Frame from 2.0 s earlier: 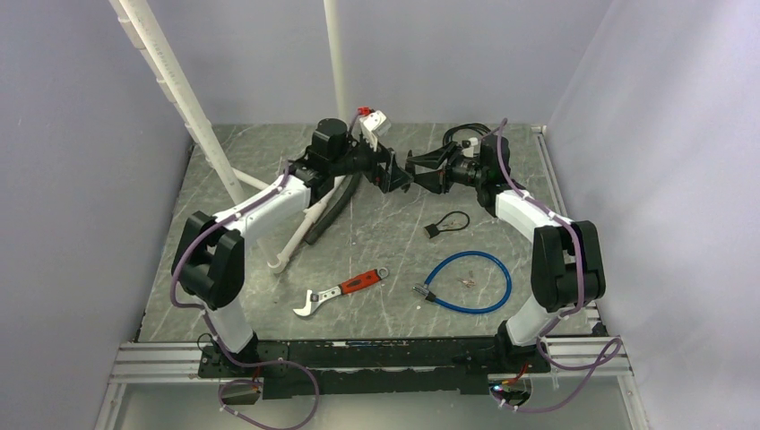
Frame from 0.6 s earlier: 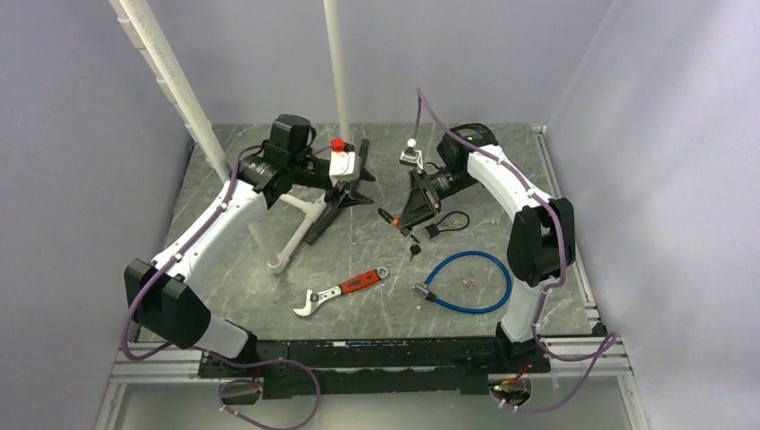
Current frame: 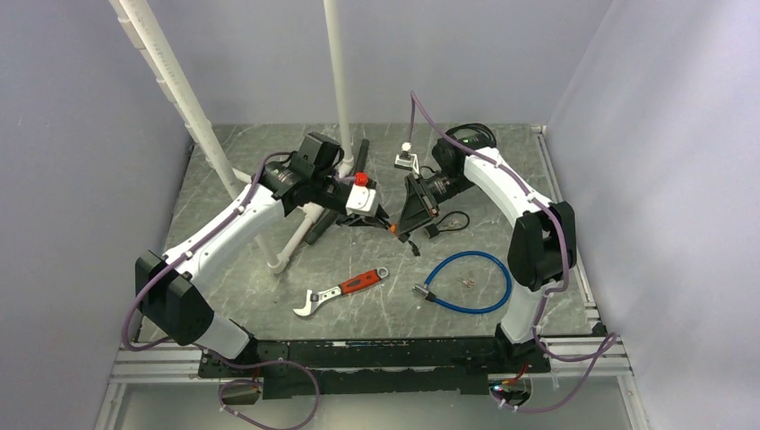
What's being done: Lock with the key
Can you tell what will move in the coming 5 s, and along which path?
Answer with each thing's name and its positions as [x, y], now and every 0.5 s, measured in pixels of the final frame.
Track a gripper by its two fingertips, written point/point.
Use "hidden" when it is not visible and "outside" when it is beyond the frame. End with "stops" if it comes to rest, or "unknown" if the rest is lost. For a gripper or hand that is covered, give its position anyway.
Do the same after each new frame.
orange padlock: [391, 226] [397, 224] [400, 209] [403, 202] [403, 200] [403, 199] [403, 196] [405, 194] stops
black-headed keys: [412, 245] [420, 232] [420, 216] [425, 209] hidden hidden hidden hidden hidden hidden hidden
robot's left gripper: [388, 218]/[385, 226] [388, 221]/[388, 221] [388, 206]/[388, 206] [392, 197]/[392, 197] [394, 195]/[394, 195] [395, 183]/[393, 202] [386, 189]/[385, 201] [389, 192]/[388, 198] [389, 193]/[388, 201] [392, 195]/[392, 195] [398, 193]/[398, 193]
robot's right gripper: [396, 232]/[397, 234] [414, 214]/[416, 209] [434, 204]/[446, 172] [418, 220]/[423, 189] [408, 222]/[409, 197] [407, 210]/[407, 202] [409, 210]/[410, 201] [409, 206]/[410, 198] stops

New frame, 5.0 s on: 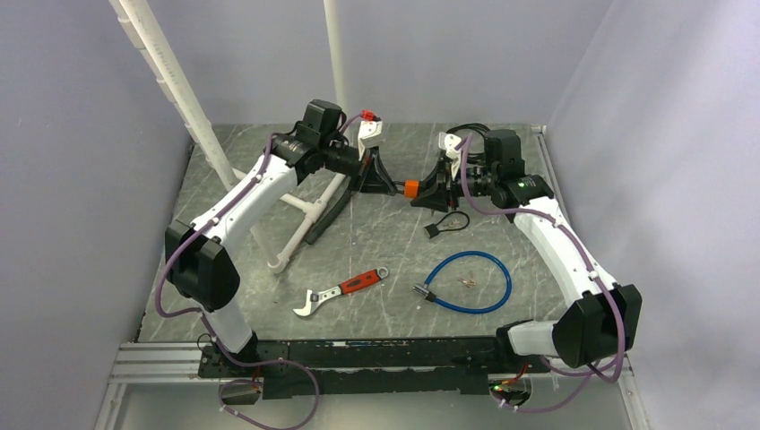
orange padlock: [407, 188] [405, 187] [403, 185] [411, 185] [409, 187] [405, 189] [406, 196] [406, 201] stops
black-headed keys: hidden hidden hidden hidden hidden [427, 197] [427, 204] [428, 210] [430, 211] [431, 212] [439, 212]
robot's right gripper: [409, 201]/[410, 193] [407, 199]/[408, 191] [406, 199]/[406, 191] [413, 199]/[414, 190] [410, 205]/[411, 197] [433, 203]/[437, 187] [431, 205]/[432, 194] [428, 206]/[428, 200] [429, 208]/[429, 203] [425, 209]/[425, 202] [435, 204]/[435, 204]

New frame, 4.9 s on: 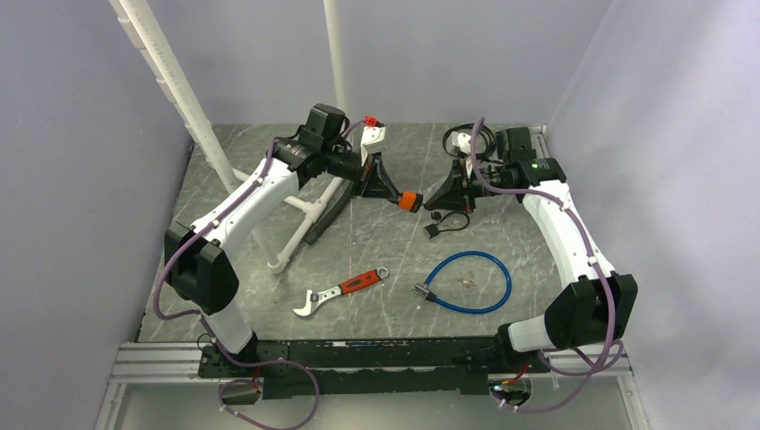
orange padlock: [407, 201] [385, 213] [380, 237] [378, 234] [378, 234] hidden hidden hidden hidden hidden hidden
black-headed keys: [433, 211] [463, 215] [458, 211] [458, 209] [459, 211] [462, 211] [464, 211] [472, 210] [484, 203] [491, 201] [493, 200]
robot's left gripper: [397, 195]/[397, 195] [379, 211]/[379, 211] [377, 231]/[377, 232] [382, 210]/[378, 225] [368, 204]/[386, 225] [359, 220]/[387, 234] [367, 233]/[382, 239] [378, 209]/[389, 217] [417, 187]/[420, 200] [432, 195]/[433, 209] [441, 191]/[441, 205]
robot's right gripper: [428, 204]/[428, 204] [460, 206]/[460, 206] [464, 203]/[464, 203] [463, 201]/[463, 201] [463, 202]/[463, 202] [464, 201]/[464, 201] [465, 202]/[465, 202] [471, 199]/[471, 198] [487, 191]/[488, 191] [495, 189]/[496, 189] [499, 190]/[499, 189]

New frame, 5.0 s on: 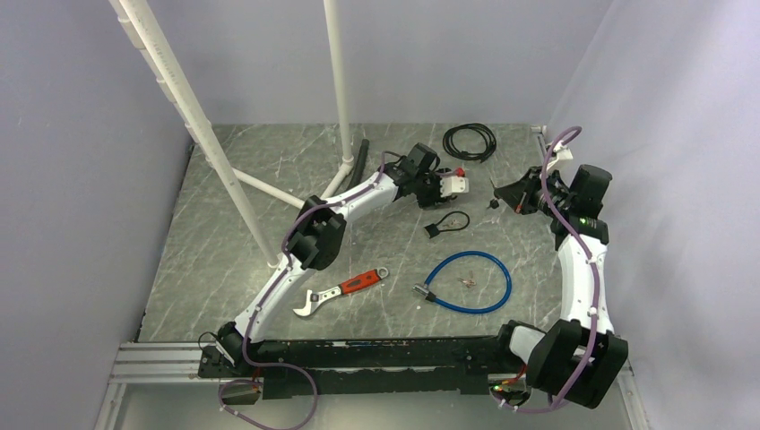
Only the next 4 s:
black-headed keys: [493, 200] [494, 190] [474, 175] [449, 174] [450, 181] stops
robot's left gripper: [441, 191]/[441, 204] [442, 182]/[443, 210] [419, 171]/[421, 204] [399, 191]/[402, 223] [392, 189]/[396, 221] [391, 191]/[395, 222] [385, 194]/[391, 224] [368, 198]/[381, 223] [340, 224]/[359, 246]
robot's right gripper: [499, 190]/[499, 190] [499, 178]/[499, 178] [475, 159]/[475, 159] [451, 164]/[451, 164] [453, 172]/[454, 172] [452, 180]/[453, 180] [445, 180]/[453, 183] [453, 167]/[469, 165] [454, 224]/[477, 212]

